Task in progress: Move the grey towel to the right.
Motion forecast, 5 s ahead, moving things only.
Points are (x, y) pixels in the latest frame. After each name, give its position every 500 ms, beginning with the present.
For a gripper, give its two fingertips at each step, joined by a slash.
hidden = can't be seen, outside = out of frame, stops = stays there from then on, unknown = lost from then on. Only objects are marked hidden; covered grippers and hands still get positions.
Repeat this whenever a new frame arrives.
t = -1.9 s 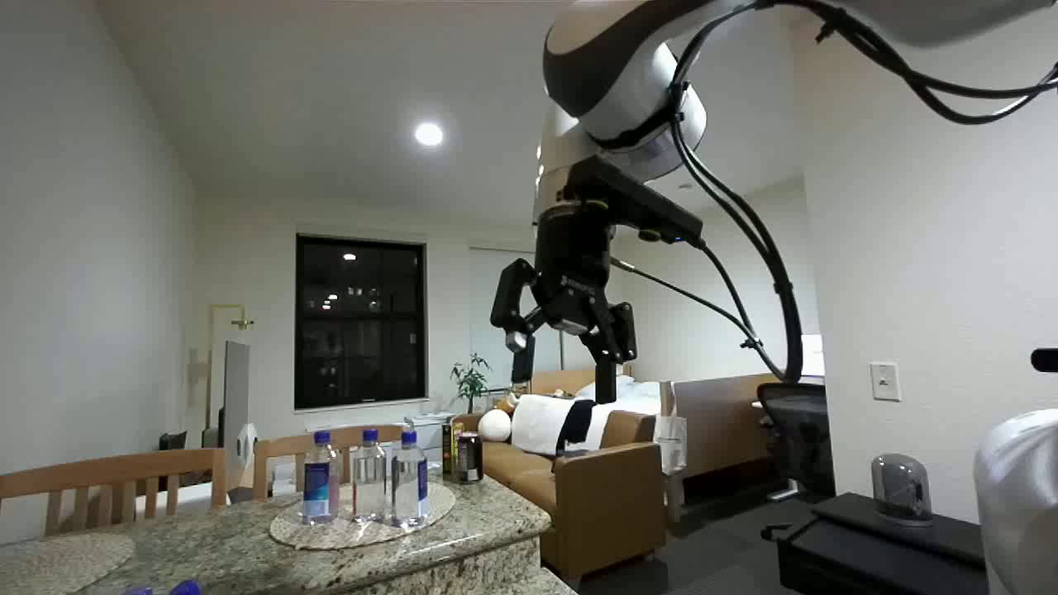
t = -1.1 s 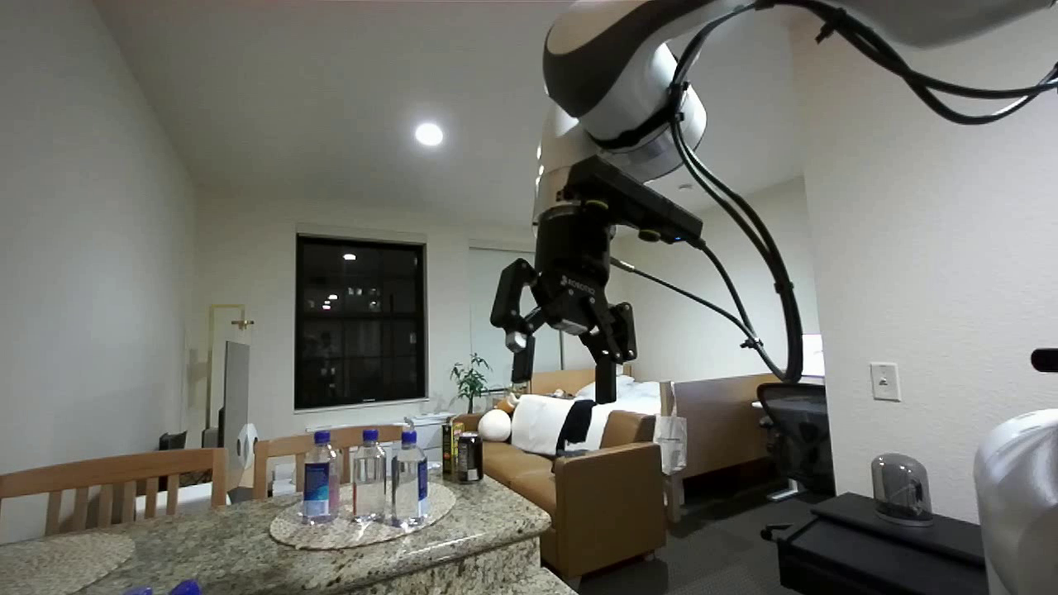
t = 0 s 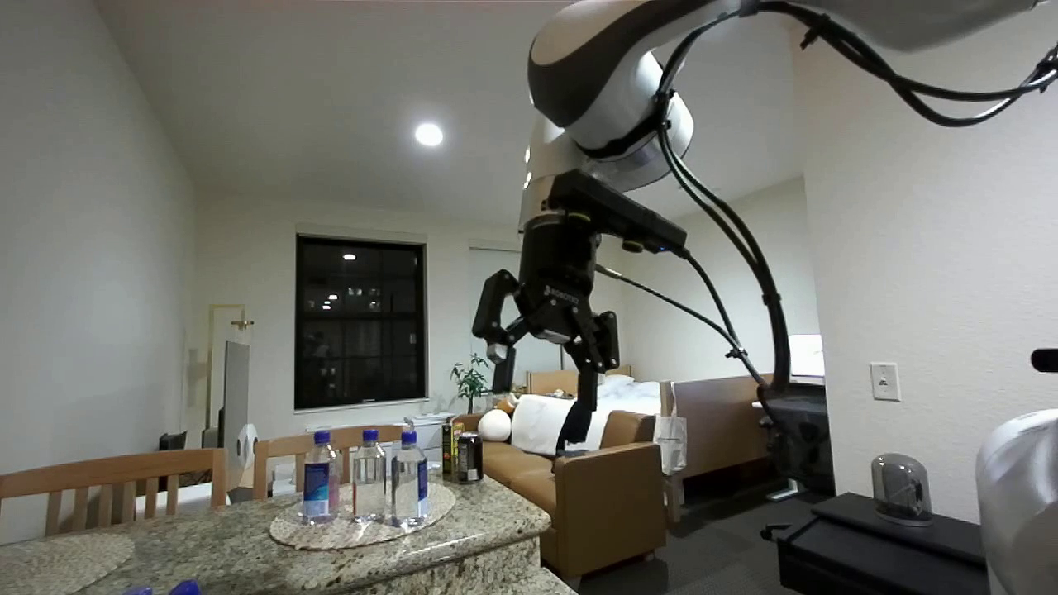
gripper: (586, 411)/(507, 396) (455, 459)/(367, 446) (373, 531)/(267, 535) (368, 531)/(263, 534) (382, 560)/(285, 565) outside outside outside outside outside outside

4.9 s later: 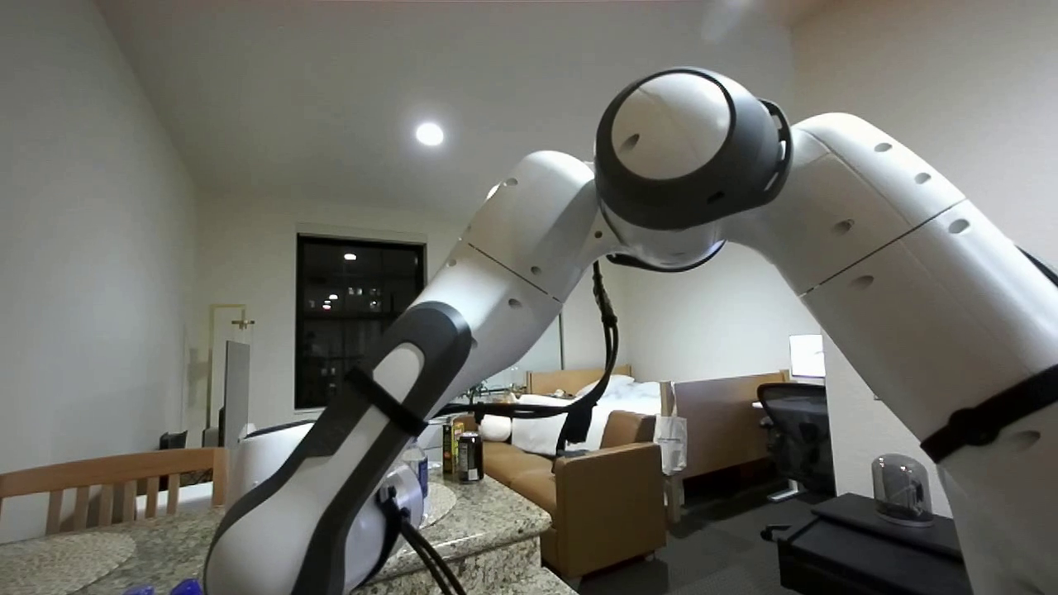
grey towel: hidden hidden hidden hidden hidden (352, 588) (360, 582) (424, 574) (445, 555) (500, 552) (529, 564)
gripper: outside outside outside outside outside outside outside outside (419, 558)/(414, 560) (481, 559)/(478, 559) (524, 590)/(521, 591)

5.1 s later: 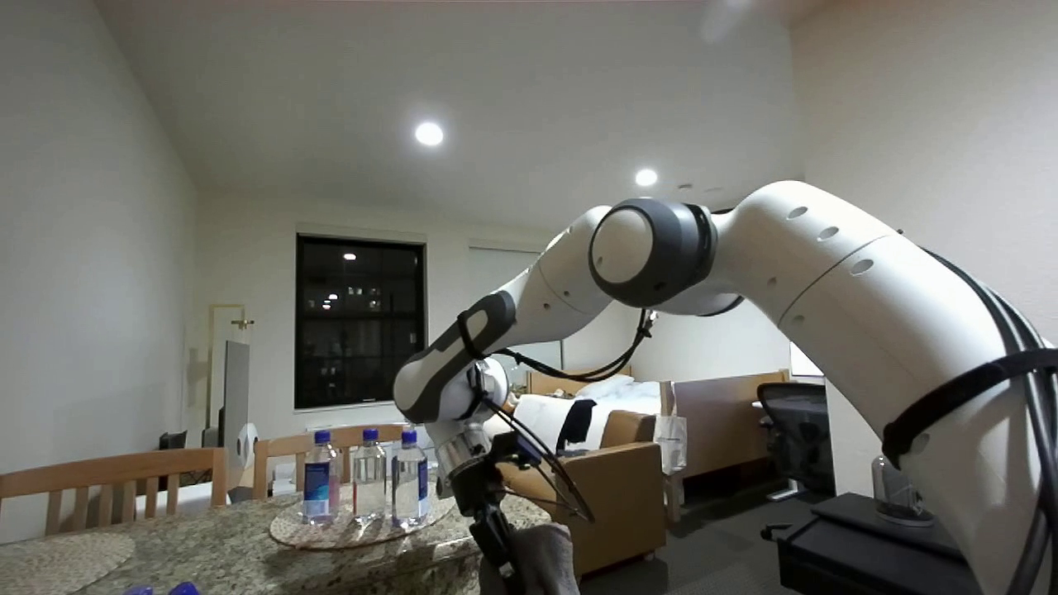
gripper: (524, 593)/(521, 593) (510, 575)/(507, 576) (536, 566)/(533, 567) (531, 572)/(526, 574) (512, 543)/(498, 551) (505, 523)/(486, 536) (494, 502)/(473, 513) (487, 464)/(462, 474) (499, 441)/(468, 450) (517, 437)/(481, 446) (535, 433)/(494, 438)

